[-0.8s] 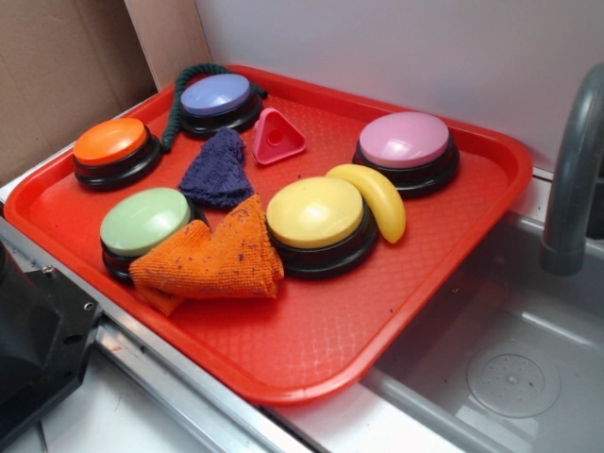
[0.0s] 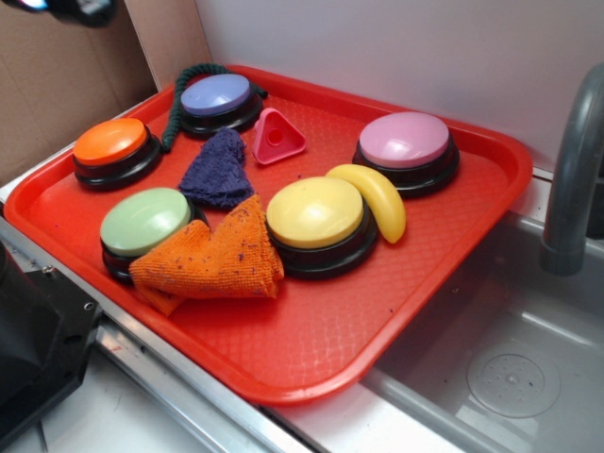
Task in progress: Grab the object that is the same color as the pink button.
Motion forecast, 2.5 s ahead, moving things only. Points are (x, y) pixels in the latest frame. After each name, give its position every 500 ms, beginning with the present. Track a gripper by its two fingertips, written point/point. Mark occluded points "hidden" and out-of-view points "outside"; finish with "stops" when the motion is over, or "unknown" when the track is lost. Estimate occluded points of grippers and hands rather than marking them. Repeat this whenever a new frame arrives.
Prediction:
robot's right gripper: (48, 15)/(98, 25) (158, 74)/(212, 84) (212, 122)/(266, 134) (237, 149)/(287, 162) (252, 153)/(297, 166) (263, 158)/(287, 165)

